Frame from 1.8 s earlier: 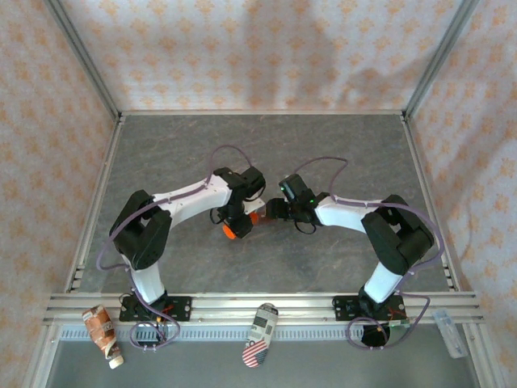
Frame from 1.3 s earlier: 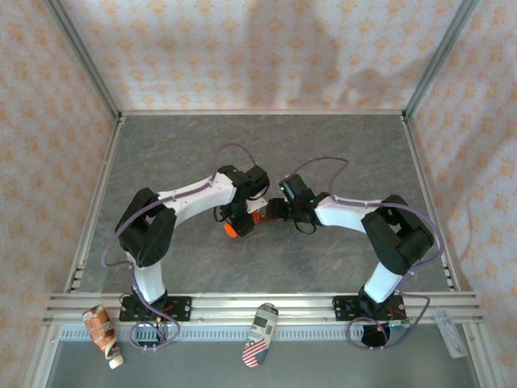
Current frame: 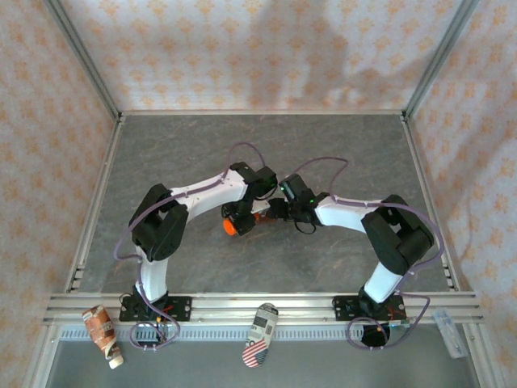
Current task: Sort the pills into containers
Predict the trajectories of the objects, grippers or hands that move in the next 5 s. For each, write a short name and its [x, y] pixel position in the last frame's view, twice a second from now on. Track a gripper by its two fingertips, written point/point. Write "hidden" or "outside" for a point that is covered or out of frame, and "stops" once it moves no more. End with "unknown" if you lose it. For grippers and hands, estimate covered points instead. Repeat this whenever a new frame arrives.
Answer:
robot's left gripper: [232, 220]/[240, 231] [232, 219]/[239, 230] [231, 218]/[238, 228] [231, 218]/[238, 228] [233, 216]/[241, 227] [235, 217]/[242, 227] [236, 217]/[243, 227] [242, 220]/[248, 231] [243, 219]/[250, 230] [242, 218]/[249, 229] [242, 215]/[248, 226]
robot's right gripper: [271, 210]/[287, 212] [271, 210]/[287, 212] [271, 210]/[287, 212] [271, 210]/[287, 212] [271, 210]/[287, 212] [271, 210]/[287, 212] [274, 212]/[291, 214] [280, 208]/[297, 211] [286, 203]/[304, 207] stops

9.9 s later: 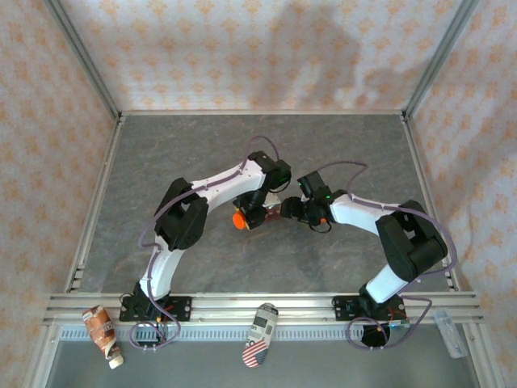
robot's left gripper: [241, 215]/[248, 226] [244, 215]/[251, 225] [245, 212]/[253, 222] [243, 207]/[251, 216] [243, 206]/[251, 216] [242, 207]/[250, 217] [241, 208]/[249, 218] [238, 211]/[247, 220] [235, 219]/[244, 228] [234, 220]/[243, 229] [233, 224]/[241, 233]
robot's right gripper: [284, 212]/[301, 217] [284, 212]/[301, 217] [286, 210]/[302, 215] [284, 194]/[297, 199] [282, 199]/[291, 203] [277, 203]/[284, 206] [275, 210]/[284, 213] [275, 208]/[284, 211] [271, 212]/[280, 215] stops

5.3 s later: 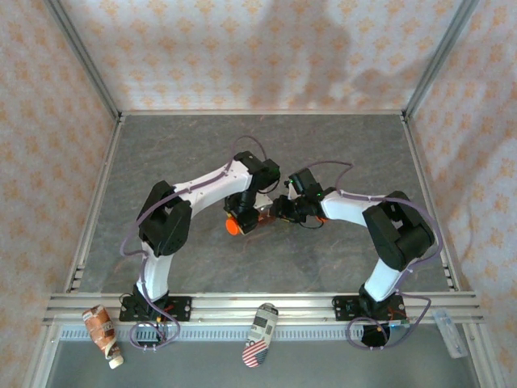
small pale pill: hidden hidden [275, 257] hidden hidden [234, 292] stops

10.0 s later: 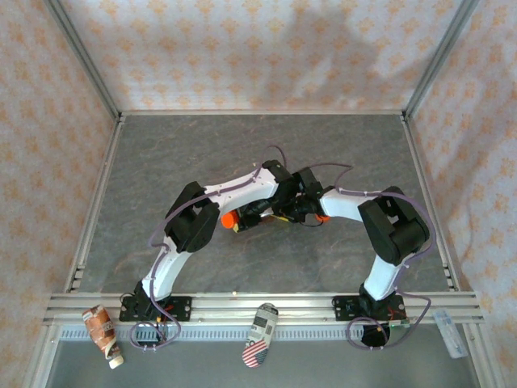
orange pill bottle: [238, 217] [238, 217] [238, 216] [237, 215] [237, 204] [238, 187] [238, 165] [241, 156] [244, 155] [249, 157] [261, 169]
orange bottle cap: [322, 214] [322, 214] [322, 214] [322, 214] [322, 214] [322, 214] [322, 214] [322, 214] [322, 214] [319, 210] [306, 194]
robot's left gripper: [230, 214]/[234, 226] [230, 214]/[234, 226] [232, 215]/[238, 227] [233, 214]/[240, 225] [224, 203]/[233, 213] [231, 189]/[242, 197] [234, 169]/[246, 176] [241, 153]/[252, 161] [245, 152]/[256, 161] [249, 156]/[259, 165] [263, 174]/[273, 184]
robot's right gripper: [270, 213]/[278, 216] [270, 213]/[278, 216] [269, 213]/[277, 216] [269, 213]/[277, 215] [278, 208]/[288, 211] [299, 192]/[318, 198] [312, 203]/[335, 208] [313, 210]/[334, 213] [316, 211]/[332, 214] [318, 206]/[328, 208] [306, 154]/[317, 157]

